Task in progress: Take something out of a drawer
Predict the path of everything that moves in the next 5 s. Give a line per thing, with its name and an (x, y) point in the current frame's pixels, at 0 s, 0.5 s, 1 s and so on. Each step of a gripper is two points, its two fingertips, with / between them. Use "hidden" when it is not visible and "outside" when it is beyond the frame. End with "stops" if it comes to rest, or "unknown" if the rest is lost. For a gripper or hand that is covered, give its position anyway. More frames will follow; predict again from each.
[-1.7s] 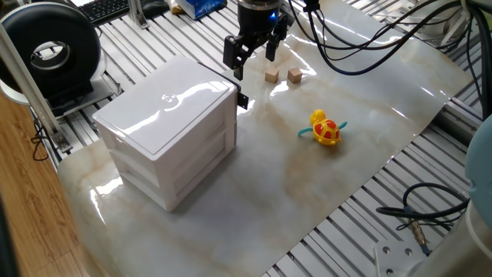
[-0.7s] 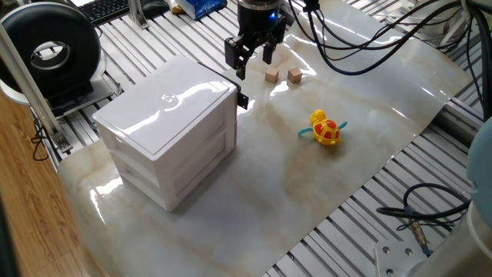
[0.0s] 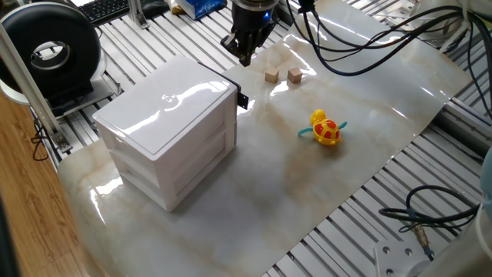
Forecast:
gripper: (242, 63)/(243, 63) (242, 63)/(242, 62) (243, 62)/(244, 62) (245, 61)/(245, 61) (246, 60)/(246, 60) (246, 60)/(247, 59) (246, 60)/(247, 60) (248, 58)/(248, 58) (250, 60)/(250, 59) (249, 61)/(250, 61) (254, 63)/(254, 62)

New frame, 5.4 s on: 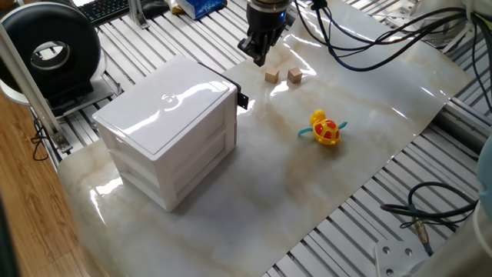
gripper: (257, 64)/(257, 63) (255, 67)/(259, 64) (250, 68)/(255, 63) (245, 65)/(251, 59) (240, 63)/(246, 56) (237, 68)/(245, 59) (225, 71)/(234, 62) (221, 72)/(231, 63) (226, 73)/(237, 63) (225, 73)/(237, 64) (225, 76)/(238, 68)

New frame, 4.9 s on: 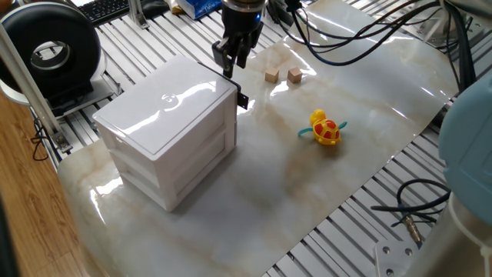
white plastic drawer with black handle: (172, 117) (172, 117) (172, 117) (172, 117) (173, 117) (176, 114) (178, 113) (178, 113) (178, 113) (179, 113) (181, 111)

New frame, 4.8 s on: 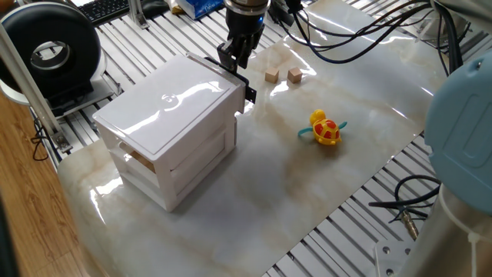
white plastic drawer with black handle: (181, 111) (181, 111) (181, 111) (184, 109) (187, 107) (188, 105) (188, 105) (188, 105) (189, 105) (191, 103) (194, 102)
gripper: (230, 74)/(241, 66) (229, 76)/(241, 68) (232, 74)/(242, 67) (239, 71)/(249, 63) (237, 71)/(247, 63) (239, 65)/(250, 57) (227, 63)/(239, 54) (217, 67)/(230, 57) (219, 67)/(231, 57) (227, 65)/(238, 55) (231, 64)/(241, 54)

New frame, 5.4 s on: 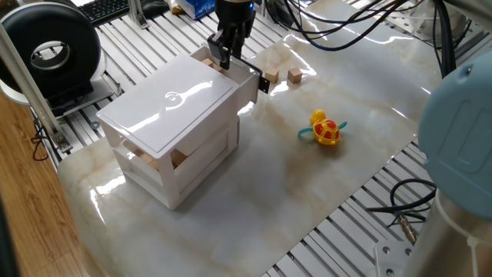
gripper: (222, 67)/(234, 57) (219, 66)/(231, 56) (224, 63)/(234, 52) (225, 62)/(234, 52) (224, 63)/(232, 54) (225, 62)/(232, 55) (223, 62)/(223, 62) (217, 62)/(218, 62) (217, 63)/(218, 63) (225, 58)/(225, 58) (233, 54)/(233, 53)

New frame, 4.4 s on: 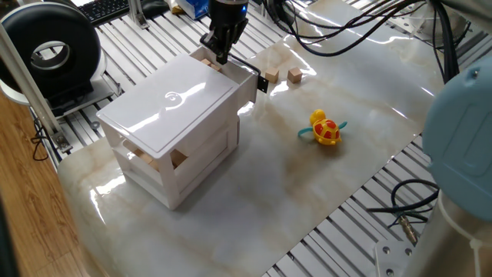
white plastic drawer with black handle: (194, 101) (199, 98) (203, 95) (204, 94) (204, 94) (206, 93) (211, 90) stops
small wooden block: (205, 65) (209, 62) (212, 60) (214, 59) (214, 59) (215, 58) (220, 56) stops
gripper: (220, 61)/(220, 61) (231, 54)/(231, 54) (231, 56)/(231, 55) (229, 58)/(229, 58) (224, 63)/(224, 63) (230, 60)/(230, 59) (241, 54)/(241, 54) (239, 57)/(242, 54) (230, 54)/(241, 40) (221, 55)/(230, 43) (224, 57)/(232, 47)

